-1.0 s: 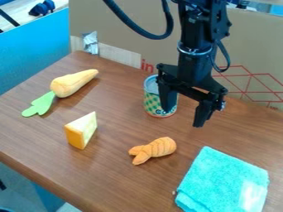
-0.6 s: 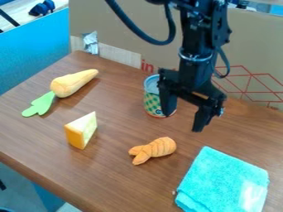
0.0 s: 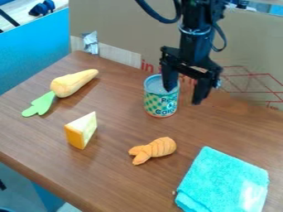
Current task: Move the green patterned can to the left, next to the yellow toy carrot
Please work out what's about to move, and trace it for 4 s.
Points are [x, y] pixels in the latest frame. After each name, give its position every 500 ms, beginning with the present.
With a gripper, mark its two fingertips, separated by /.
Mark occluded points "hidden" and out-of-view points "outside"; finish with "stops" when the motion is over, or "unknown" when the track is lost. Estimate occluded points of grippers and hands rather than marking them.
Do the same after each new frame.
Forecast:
green patterned can: [161, 96] [161, 96] [161, 96] [160, 96] [140, 96] [119, 92] [100, 85] stops
black robot gripper: [170, 90]/[196, 103] [159, 86]/[183, 97] [157, 89]/[180, 100] [157, 88]/[180, 98] [136, 86]/[159, 96] [114, 81]/[136, 90] [94, 75]/[115, 81] [88, 72]/[111, 78] [82, 69]/[108, 75]

